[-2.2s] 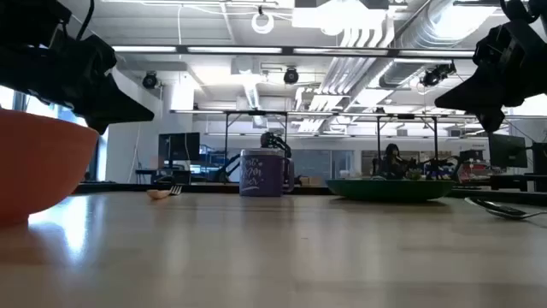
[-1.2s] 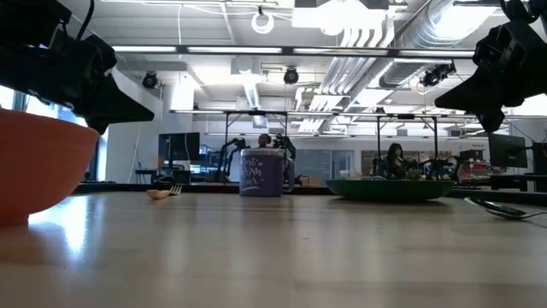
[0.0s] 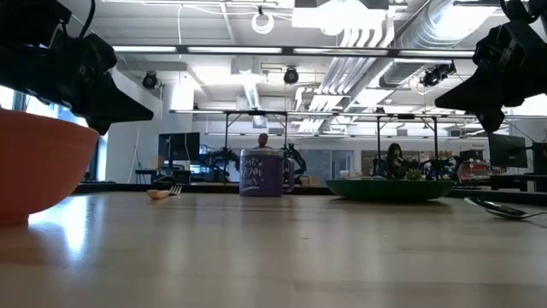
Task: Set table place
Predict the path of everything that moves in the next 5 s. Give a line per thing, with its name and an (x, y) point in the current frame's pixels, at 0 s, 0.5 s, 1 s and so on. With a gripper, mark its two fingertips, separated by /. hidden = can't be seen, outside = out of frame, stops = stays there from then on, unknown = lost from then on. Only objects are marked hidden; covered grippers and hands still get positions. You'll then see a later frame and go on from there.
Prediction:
orange bowl: (10, 166) (10, 166) (10, 166) (10, 166) (10, 166) (10, 166) (10, 166) (20, 165) (108, 139) (225, 102) (238, 107)
robot's left gripper: (153, 116)/(153, 116) (153, 115)/(153, 115) (141, 97)/(141, 97) (114, 107)/(114, 107) (77, 109)/(75, 102) (52, 123)/(27, 112) (45, 152)/(15, 147) (24, 150)/(22, 150) (103, 140)/(103, 140) (209, 82)/(209, 82) (210, 99)/(210, 99)
robot's right gripper: (436, 105)/(436, 105) (434, 101)/(434, 101) (426, 61)/(426, 61) (405, 49)/(405, 49) (390, 24)/(392, 27) (388, 38)/(390, 41) (387, 38)/(390, 42) (388, 39)/(390, 42) (387, 38)/(390, 42) (350, 41)/(350, 41) (304, 52)/(308, 55)

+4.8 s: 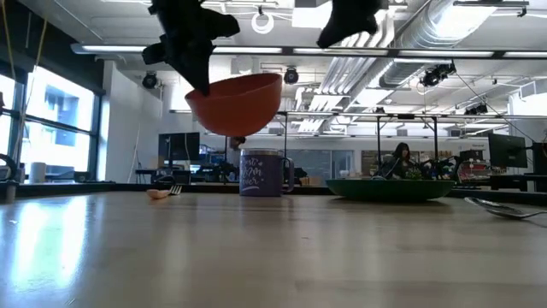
orange bowl: (235, 104) (244, 112) (242, 113) (241, 114) (241, 114) (242, 113) (243, 111) (244, 110) (246, 109) (248, 108) (252, 108)
robot's left gripper: (206, 94)/(206, 94) (214, 102)/(214, 102) (214, 101)/(214, 101) (213, 102)/(213, 102) (215, 101)/(215, 101) (215, 101)/(215, 101) (215, 101)/(215, 101) (218, 100)/(218, 100) stops
robot's right gripper: (316, 47)/(318, 49) (285, 69)/(293, 73) (270, 82)/(280, 85) (272, 89)/(282, 90) (279, 81)/(288, 84) (282, 78)/(293, 80) (315, 75)/(327, 73) (372, 38)/(386, 41) (301, 61)/(314, 75) (286, 82)/(299, 88) (281, 92)/(286, 94)

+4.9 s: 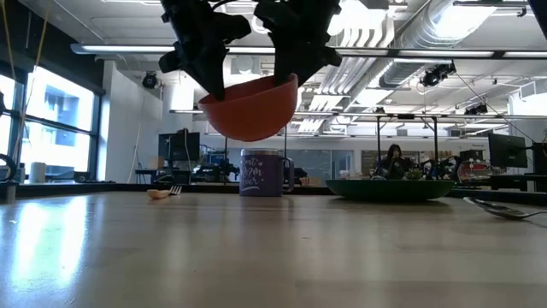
orange bowl: (250, 108) (261, 109) (301, 114) (338, 133) (374, 152) (385, 174) (385, 174) (385, 176) (385, 176) (385, 176) (377, 176)
robot's left gripper: (221, 99)/(221, 99) (226, 96)/(227, 95) (215, 58)/(223, 54) (210, 57)/(218, 54) (215, 56)/(224, 51) stops
robot's right gripper: (277, 90)/(288, 95) (290, 97)/(291, 97) (319, 105)/(319, 105) (373, 87)/(373, 87) (394, 146)/(394, 146) (405, 168)/(405, 168) (406, 169)/(406, 169) (398, 154)/(406, 155) (415, 147)/(416, 147) (418, 171)/(418, 171) (413, 187)/(413, 187)

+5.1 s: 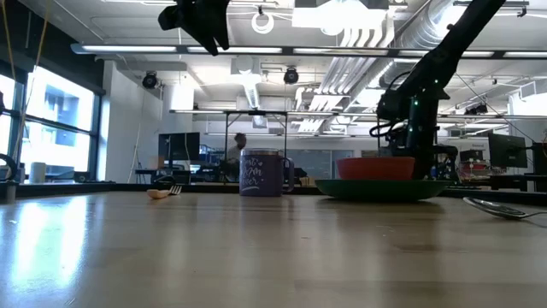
orange bowl: (375, 175) (342, 175) (325, 174) (321, 174) (321, 172) (321, 170) (320, 168) (320, 167) (320, 167) (312, 166) (299, 165)
green plate: (381, 190) (348, 190) (334, 191) (331, 191) (332, 192) (334, 193) (336, 194) (337, 195) (337, 195) (328, 195) (315, 196)
robot's right gripper: (413, 188)/(413, 188) (404, 193)/(404, 193) (388, 173)/(388, 173) (356, 167)/(356, 167) (316, 183)/(316, 183) (327, 193)/(327, 193) (312, 195)/(312, 195) (350, 147)/(350, 147) (397, 189)/(397, 189) (387, 195)/(387, 195) (370, 190)/(370, 190)

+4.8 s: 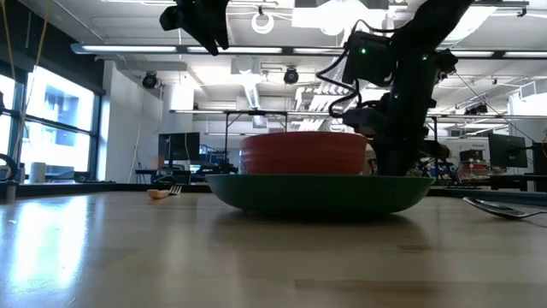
orange bowl: (303, 165) (294, 165) (285, 164) stops
green plate: (319, 196) (309, 196) (298, 196) stops
fork with peach handle: (163, 192) (163, 192) (163, 192) (163, 192) (163, 192) (163, 192) (163, 192) (164, 192) (165, 192) (156, 179) (139, 167)
robot's left gripper: (217, 55)/(225, 50) (216, 55)/(224, 51) (185, 76)/(195, 75) (162, 132)/(175, 133) (159, 155)/(172, 156) (164, 179)/(177, 181) (157, 185)/(170, 187) (155, 198)/(169, 199) (160, 200)/(166, 200) (156, 187)/(159, 187) (144, 167)/(148, 167)
robot's right gripper: (381, 194)/(381, 194) (371, 189)/(371, 189) (394, 141)/(394, 141) (402, 94)/(402, 94) (403, 94)/(403, 94) (403, 94)/(403, 94) (402, 92)/(402, 92) (397, 90)/(397, 90) stops

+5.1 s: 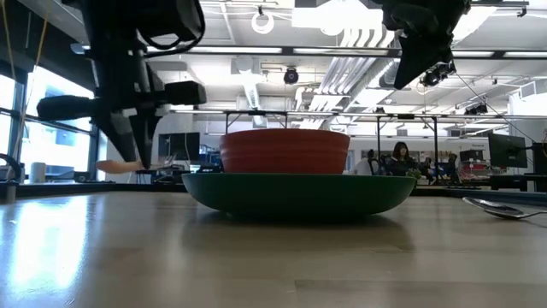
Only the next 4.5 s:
orange bowl: (285, 164) (285, 164) (285, 164) (285, 164) (285, 164) (285, 164) (285, 164) (297, 164) (304, 164) (304, 164)
fork with peach handle: (135, 165) (139, 178) (144, 191) (148, 204) stops
robot's left gripper: (140, 167)/(145, 167) (150, 205)/(154, 204) (146, 208)/(158, 206) (133, 198)/(172, 192) (136, 97)/(157, 97) (159, 93)/(172, 94) (162, 94)/(174, 95) (163, 94)/(175, 95) (166, 94)/(178, 95) (170, 94)/(181, 95)
robot's right gripper: (396, 89)/(396, 89) (394, 88)/(394, 88) (392, 87)/(392, 87) (394, 88)/(394, 88) (346, 96)/(346, 96) (307, 129)/(307, 129) (309, 154)/(309, 154) (338, 154)/(338, 154) (335, 118)/(335, 118) (370, 119)/(370, 119)

